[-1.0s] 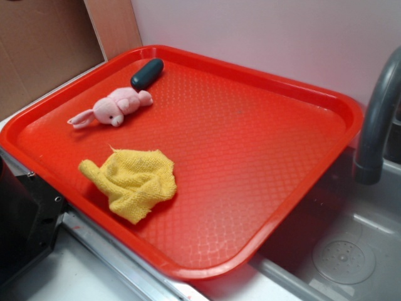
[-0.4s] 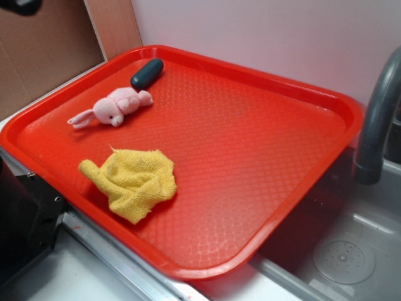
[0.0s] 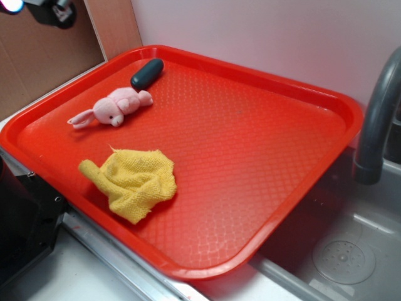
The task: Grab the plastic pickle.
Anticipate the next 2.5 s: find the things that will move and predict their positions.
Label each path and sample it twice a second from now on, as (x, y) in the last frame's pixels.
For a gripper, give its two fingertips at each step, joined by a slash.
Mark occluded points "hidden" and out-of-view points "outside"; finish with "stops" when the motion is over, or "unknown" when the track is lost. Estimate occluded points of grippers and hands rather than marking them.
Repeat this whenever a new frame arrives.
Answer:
dark green plastic pickle: (147, 74) (147, 74) (147, 74) (147, 74) (139, 72) (131, 71)
robot's right gripper: (20, 10)/(63, 21) (61, 32)/(105, 36) (100, 57)/(138, 59) (122, 75)/(157, 77) (135, 81)/(159, 83) (126, 86)/(149, 90)

